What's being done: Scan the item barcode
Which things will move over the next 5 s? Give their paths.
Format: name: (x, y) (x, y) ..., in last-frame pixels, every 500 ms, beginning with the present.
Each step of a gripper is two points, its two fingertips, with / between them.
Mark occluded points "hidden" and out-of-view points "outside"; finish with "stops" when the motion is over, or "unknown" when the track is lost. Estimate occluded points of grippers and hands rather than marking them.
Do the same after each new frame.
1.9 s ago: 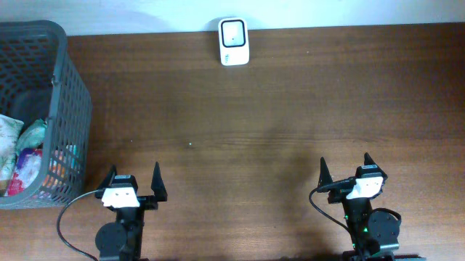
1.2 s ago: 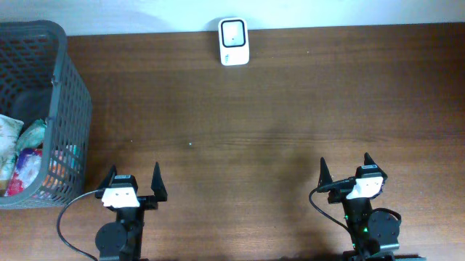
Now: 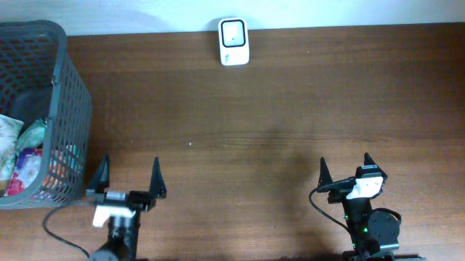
red and purple packet: (26, 173) (26, 173) (26, 173) (26, 173) (26, 173) (26, 162) (6, 100) (130, 44) (239, 97) (258, 113) (258, 113)
small orange tissue pack: (55, 174) (55, 174) (55, 174) (55, 174) (55, 174) hidden hidden (61, 181) (61, 181) hidden hidden
robot's left gripper: (108, 154)/(153, 158) (121, 122)/(166, 136) (131, 71)/(173, 89) outside/(20, 47) (6, 156)/(32, 133) (46, 171)/(51, 167) outside outside (238, 102)/(253, 102) (97, 18)/(139, 3) (20, 122)/(55, 105)

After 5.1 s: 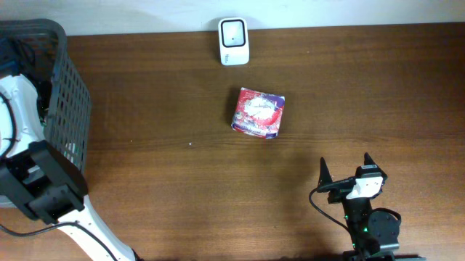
red and purple packet: (258, 113) (258, 113) (258, 113) (258, 113) (258, 113) (262, 114) (269, 114) (275, 115) stops
teal wipes pouch: hidden hidden (8, 94) (70, 98) (174, 104) (221, 111) (230, 117) (238, 124) stops
robot's left gripper: (21, 121)/(58, 107) (27, 134)/(55, 126) (38, 134)/(38, 134) (6, 5)/(6, 5) (204, 58)/(204, 58) (235, 112)/(235, 112) (226, 97)/(241, 88) (51, 39)/(92, 14) outside/(17, 75) outside/(30, 140) (11, 152)/(31, 147)

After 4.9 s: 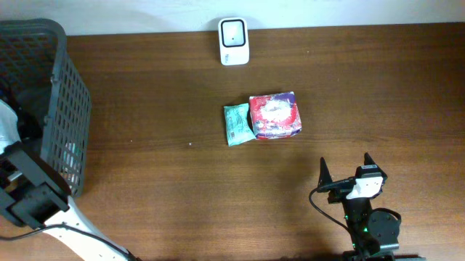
white tube with gold cap: hidden hidden (34, 78) (131, 55) (197, 96) (218, 119) stops
robot's left gripper: (6, 151)/(35, 142) (23, 149)/(23, 149) outside (103, 18)/(103, 18) (214, 93)/(214, 93) (207, 115)/(228, 111) (122, 37)/(153, 21) outside (10, 140)/(36, 115) (15, 164)/(38, 144) (52, 173)/(67, 156)

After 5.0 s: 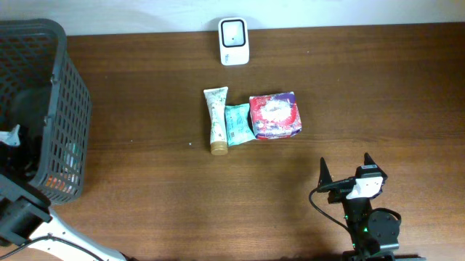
small teal tissue pack: (69, 156) (69, 156) (68, 158) (15, 93) (88, 42) (157, 78) (193, 116) (193, 122) stops
robot's left gripper: (52, 173)/(67, 156) (56, 169)/(70, 152) (72, 157)/(80, 149) (8, 97)/(10, 95) (73, 28)/(74, 26) (176, 82)/(179, 82) (188, 117)/(200, 114) (138, 42)/(171, 33) outside/(23, 37) (23, 152)/(41, 119) (56, 192)/(71, 162)

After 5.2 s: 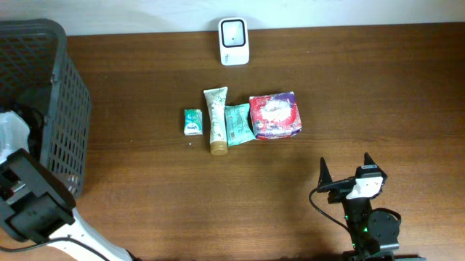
red and purple packet: (275, 115) (275, 115) (275, 115) (275, 115) (275, 115) (275, 115) (275, 115) (275, 115) (275, 115) (283, 116) (302, 119)
small orange tissue pack: (61, 181) (45, 135) (44, 53) (169, 99) (176, 122) stops
robot's left gripper: (58, 198)/(70, 172) (21, 148)/(22, 146) (52, 29)/(53, 28) (172, 101)/(174, 101) (158, 119)/(190, 118) (139, 78)/(180, 75) stops
robot's right gripper: (324, 159)/(362, 155) (324, 159)/(362, 155) (324, 159)/(362, 155) (324, 160)/(362, 155) (324, 159)/(362, 155) (324, 160)/(362, 155) (328, 156)/(368, 150) (321, 172)/(365, 149) (306, 102)/(342, 89) (285, 109)/(310, 111) (286, 126)/(287, 127)

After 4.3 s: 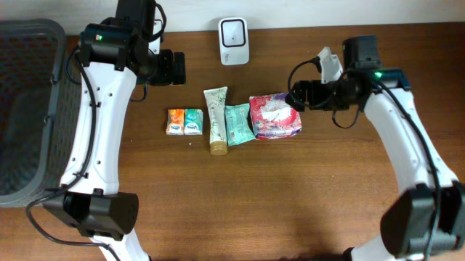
red and purple packet: (275, 115) (294, 118) (313, 120) (320, 120) (291, 112) (290, 113) (284, 111) (273, 95) (262, 80) (268, 78) (300, 95)
robot's right gripper: (287, 100)/(316, 100) (280, 123)/(296, 125) (328, 110)/(329, 110) (291, 122)/(319, 121) (263, 99)/(298, 98) (314, 105)/(336, 114) (290, 121)/(290, 121) (269, 70)/(270, 70) (269, 82)/(270, 82) (267, 81)/(267, 81) (336, 103)/(336, 103)

